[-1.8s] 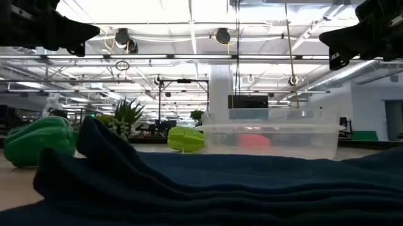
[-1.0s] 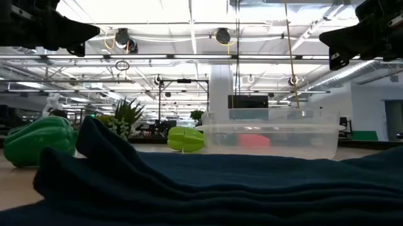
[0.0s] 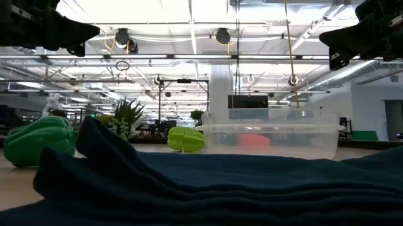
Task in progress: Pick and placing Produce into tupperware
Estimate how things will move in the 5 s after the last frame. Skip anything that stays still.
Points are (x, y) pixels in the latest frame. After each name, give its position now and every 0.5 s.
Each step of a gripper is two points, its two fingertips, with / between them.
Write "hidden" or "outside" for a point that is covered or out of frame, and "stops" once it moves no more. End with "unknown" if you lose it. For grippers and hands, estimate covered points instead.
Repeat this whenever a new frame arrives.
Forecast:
robot's left gripper: (98, 31)/(98, 31) (98, 31)/(98, 31) (98, 31)/(98, 31) (98, 31)/(98, 31) (98, 31)/(98, 31) (98, 30)/(98, 30) (98, 26)/(98, 26) (97, 24)/(97, 24) (95, 19)/(95, 19) (92, 5)/(92, 5) outside

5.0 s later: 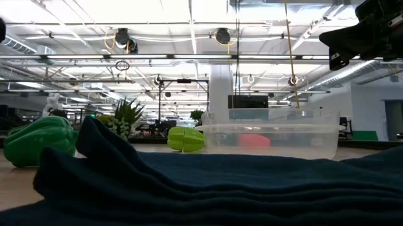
robot's left gripper: outside outside outside outside (63, 20)/(63, 20) (59, 23)/(57, 20) (81, 14)/outside (89, 52)/(61, 8) (72, 93)/(35, 69) (62, 118)/(20, 108) (62, 147)/(20, 150)

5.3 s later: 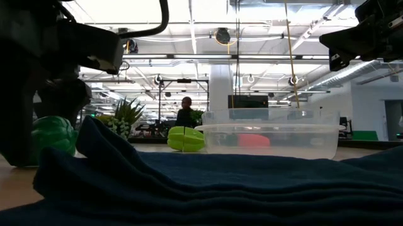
green toy bell pepper: (41, 142) (41, 142) (56, 132) (91, 93) (148, 69) (170, 61) (196, 59) (233, 81) (253, 107) (257, 115) (258, 116)
robot's left gripper: (64, 159)/(16, 167) (52, 163)/(9, 166) (52, 153)/(29, 153) (86, 112)/(68, 108) (142, 88)/(133, 84) (166, 64)/(158, 57) (191, 76)/(189, 69) (235, 93)/(233, 86) (246, 121)/(245, 118) (251, 129)/(249, 128) (254, 127)/(250, 128)
robot's right gripper: (320, 38)/(319, 38) (320, 39)/(320, 39) (320, 40)/(320, 40) (320, 40)/(320, 40) (320, 40)/(320, 40) (320, 40)/(320, 40) (320, 40)/(320, 40) (318, 43)/(318, 43) (317, 46)/(317, 46) stops

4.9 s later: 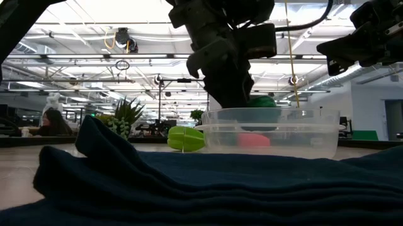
green toy bell pepper: (258, 114) (255, 126) (253, 132) (249, 135) stops
clear plastic container: (271, 134) (271, 134) (268, 134) (264, 134) stops
robot's left gripper: (254, 127)/(250, 128) (246, 141)/(244, 143) (245, 149)/(243, 152) (245, 146)/(241, 150) (244, 96)/(239, 94) (202, 48)/(201, 48) (179, 1)/(179, 1) (144, 38)/(144, 38) (116, 43)/(116, 43) (109, 53)/(109, 53) (111, 51)/(111, 51)
robot's right gripper: (317, 47)/(317, 47) (317, 47)/(317, 47) (316, 47)/(316, 47) (316, 47)/(316, 47) (316, 47)/(316, 47) (316, 48)/(316, 48) (316, 47)/(316, 47) (316, 43)/(316, 43) (316, 30)/(316, 30) (312, 36)/(312, 36) (292, 70)/(292, 70)

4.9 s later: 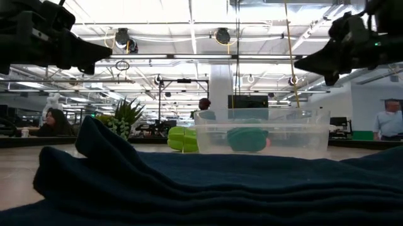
orange toy carrot: (248, 141) (248, 141) (248, 141) (248, 141) (248, 141) (248, 141) (248, 141) (248, 140) (245, 127) (244, 93) (248, 76)
robot's left gripper: (111, 51)/(111, 51) (113, 52)/(112, 51) (114, 53)/(113, 53) (114, 53)/(113, 53) (113, 58)/(112, 58) stops
robot's right gripper: (295, 64)/(295, 64) (276, 79)/(276, 79) (255, 89)/(255, 89) (246, 92)/(246, 92) (247, 94)/(243, 101) (249, 115)/(244, 122) (251, 131)/(246, 137) (251, 135)/(247, 138) (249, 128)/(246, 131) (246, 82)/(244, 87) (256, 59)/(250, 66)

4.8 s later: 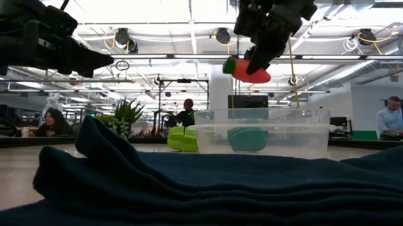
orange toy carrot: (246, 71) (250, 84) (254, 98) (249, 109) (247, 118) (247, 122) (246, 122) (247, 122) (248, 129) (250, 140) (250, 140)
robot's right gripper: (251, 67)/(248, 73) (251, 54)/(245, 64) (259, 87)/(249, 95) (258, 98)/(248, 106) (250, 106)/(241, 114) (250, 109)/(242, 117) (250, 109)/(242, 117) (248, 108)/(240, 116) (251, 108)/(242, 118) (251, 105)/(242, 117) (246, 73)/(240, 81)

